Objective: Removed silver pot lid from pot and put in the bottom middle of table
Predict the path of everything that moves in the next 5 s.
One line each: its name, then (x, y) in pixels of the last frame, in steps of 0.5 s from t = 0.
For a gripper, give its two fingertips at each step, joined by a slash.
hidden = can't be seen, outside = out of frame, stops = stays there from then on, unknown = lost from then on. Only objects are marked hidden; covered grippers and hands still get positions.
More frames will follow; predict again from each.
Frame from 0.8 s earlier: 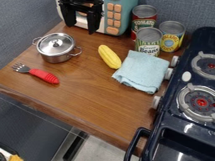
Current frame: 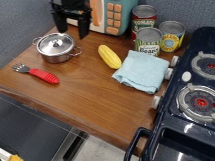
black robot gripper: (62, 32)/(83, 38) (54, 32)/(73, 38) (55, 33)/(74, 40) (44, 36)/(62, 40) (31, 40)/(50, 43) (42, 38)/(60, 43) (48, 37)/(66, 43) (47, 39)/(64, 45) (46, 42)/(63, 47) (48, 42)/(60, 46) (50, 42)/(57, 45)

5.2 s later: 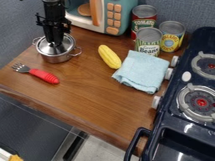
silver pot lid: (55, 45) (59, 34) (69, 38) (86, 52) (84, 61) (78, 72) (76, 82) (77, 86) (78, 87) (79, 88) (79, 88)
black robot gripper: (50, 42)/(57, 45) (53, 31)/(62, 34) (64, 35)/(72, 38) (81, 49)/(88, 53) (78, 56)/(86, 61) (73, 68)/(80, 73) (71, 77)/(78, 82) (71, 74)/(80, 80) (69, 63)/(81, 71) (67, 52)/(83, 62) (62, 38)/(81, 49)

